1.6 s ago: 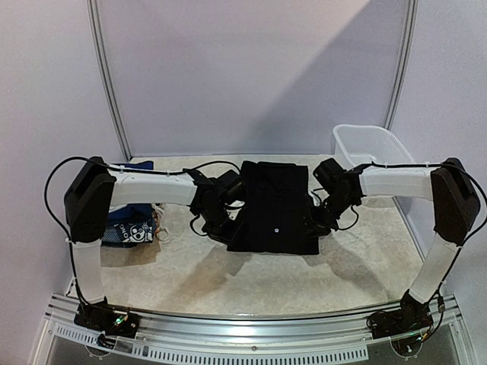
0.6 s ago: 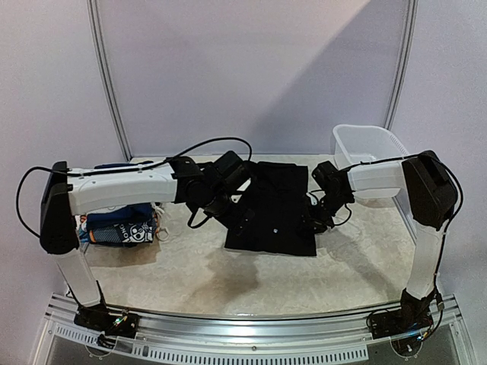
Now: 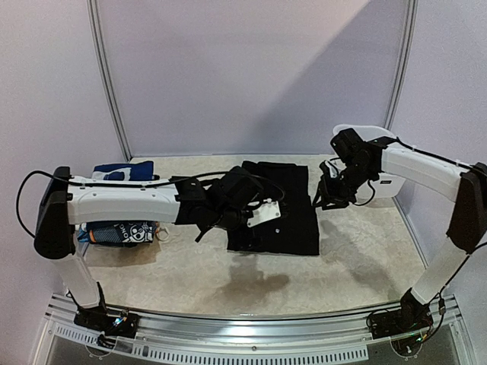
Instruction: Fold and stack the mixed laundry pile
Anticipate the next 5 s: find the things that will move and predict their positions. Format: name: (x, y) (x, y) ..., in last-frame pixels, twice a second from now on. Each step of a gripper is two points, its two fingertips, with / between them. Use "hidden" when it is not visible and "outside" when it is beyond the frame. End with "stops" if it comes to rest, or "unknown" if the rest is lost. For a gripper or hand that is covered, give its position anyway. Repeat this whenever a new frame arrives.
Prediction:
black buttoned shirt: (274, 209) (274, 209) (274, 209) (275, 208) (274, 210) (270, 225) (268, 247) (267, 261) (266, 268) stops
robot's left gripper: (253, 208)/(259, 241) (272, 231)/(271, 256) (273, 236)/(272, 255) (276, 240)/(276, 247) (275, 245)/(275, 246) (271, 258)/(271, 258) (269, 278)/(269, 278) (266, 283)/(267, 284) (264, 279)/(264, 280) (264, 266)/(264, 267) (263, 256)/(263, 257)
robot's right gripper: (314, 206)/(323, 208) (346, 222)/(357, 226) (359, 228)/(371, 232) (358, 229)/(370, 233) (347, 216)/(360, 220) (321, 213)/(330, 216) (296, 234)/(297, 234) (275, 268)/(275, 268) (265, 294)/(265, 294) (263, 287)/(263, 287) (287, 252)/(287, 252)

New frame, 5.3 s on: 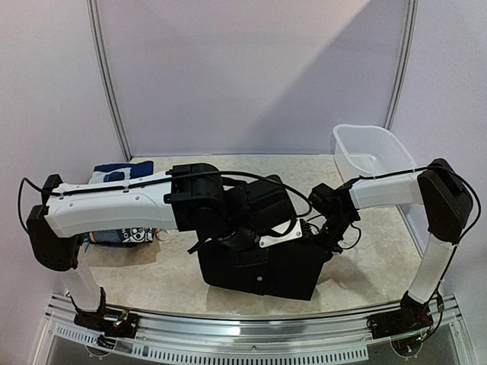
black buttoned shirt: (263, 262) (263, 254) (263, 252) (265, 249) (267, 245) (267, 240) stops
robot's left gripper: (261, 244)/(261, 245) (262, 225)/(262, 226) (267, 225)/(267, 226) (269, 216)/(269, 217) (268, 214)/(268, 214) (264, 211)/(265, 213) (253, 177)/(269, 200) (241, 205)/(249, 218) (239, 239)/(245, 247) (235, 250)/(241, 257) (220, 206)/(242, 225)
robot's right gripper: (306, 268)/(306, 268) (315, 266)/(315, 266) (329, 278)/(329, 278) (338, 271)/(338, 271) (341, 271)/(341, 271) (339, 267)/(339, 267) (322, 241)/(322, 241) (291, 249)/(291, 249) (275, 250)/(275, 250) (287, 263)/(287, 263) (292, 235)/(292, 235)

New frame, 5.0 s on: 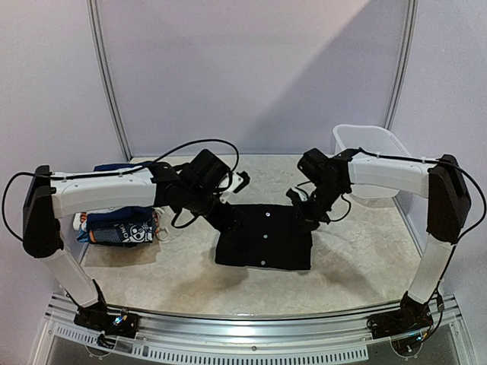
black buttoned shirt: (265, 237) (265, 237) (265, 237) (271, 245) (274, 250) (274, 250) (274, 250) (274, 250) (275, 249) (277, 249) (264, 255)
robot's left gripper: (220, 206)/(242, 225) (232, 205)/(249, 216) (238, 228)/(253, 238) (242, 251)/(257, 261) (241, 246)/(269, 264) (209, 214)/(240, 224) (211, 226)/(234, 228) (218, 239)/(235, 238) (231, 237)/(238, 236) (239, 236)/(240, 236) (227, 238)/(227, 238)
robot's right gripper: (292, 235)/(292, 235) (285, 212)/(285, 212) (295, 213)/(295, 213) (294, 217)/(294, 217) (294, 214)/(294, 214) (305, 199)/(305, 199) (326, 215)/(326, 215) (333, 217)/(341, 220) (335, 217)/(347, 222) (337, 219)/(350, 224) (339, 223)/(352, 227)

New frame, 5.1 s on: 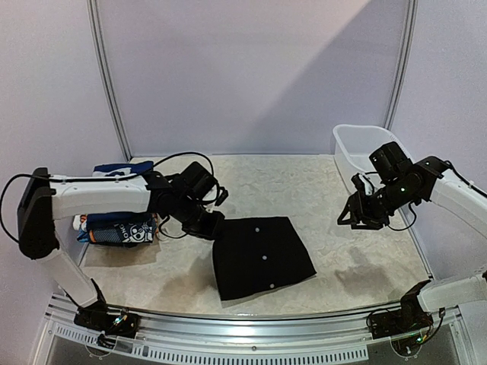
black buttoned shirt: (260, 256) (224, 246) (187, 236) (158, 222) (146, 198) (130, 182) (118, 182) (115, 189) (114, 194) stops
robot's left gripper: (222, 236)/(223, 237) (190, 229)/(190, 229) (160, 222)/(160, 222) (142, 196)/(142, 196) (124, 165)/(125, 165) (107, 147)/(108, 147) (93, 146)/(94, 146) (88, 165)/(89, 165) (84, 163)/(85, 164) (87, 161)/(87, 161) (85, 167)/(85, 167)
robot's right gripper: (338, 223)/(351, 227) (333, 221)/(345, 225) (327, 223)/(339, 226) (326, 222)/(338, 226) (324, 225)/(336, 229) (321, 223)/(333, 226) (321, 225)/(333, 227) (321, 225)/(333, 227) (323, 232)/(335, 234) stops

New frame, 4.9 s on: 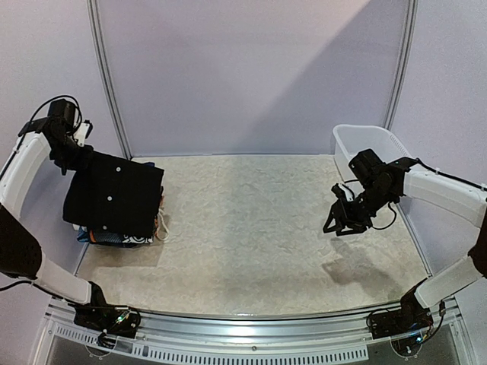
robot's left gripper: (85, 166)/(85, 166) (86, 173)/(86, 173) (84, 177)/(85, 177) (82, 179)/(84, 179) (68, 164)/(89, 161) (69, 156)/(95, 150) (95, 175)/(118, 172) (107, 178)/(127, 176) (111, 173)/(133, 171) (99, 145)/(126, 142) (85, 138)/(113, 130)
robot's right gripper: (324, 231)/(336, 234) (323, 230)/(336, 233) (323, 228)/(336, 231) (323, 227)/(336, 231) (324, 228)/(336, 232) (324, 230)/(337, 233) (324, 232)/(337, 236) (327, 234)/(339, 238) (326, 229)/(339, 233) (326, 226)/(339, 231) (322, 179)/(340, 186)

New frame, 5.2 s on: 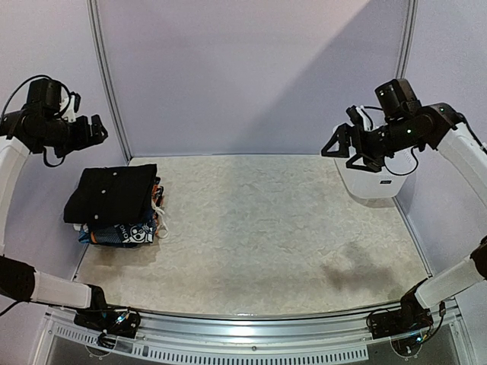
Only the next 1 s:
robot's left gripper: (79, 145)/(108, 134) (64, 151)/(92, 139) (54, 163)/(81, 153)
robot's right gripper: (322, 154)/(346, 166) (343, 124)/(364, 138) (391, 123)/(408, 138)

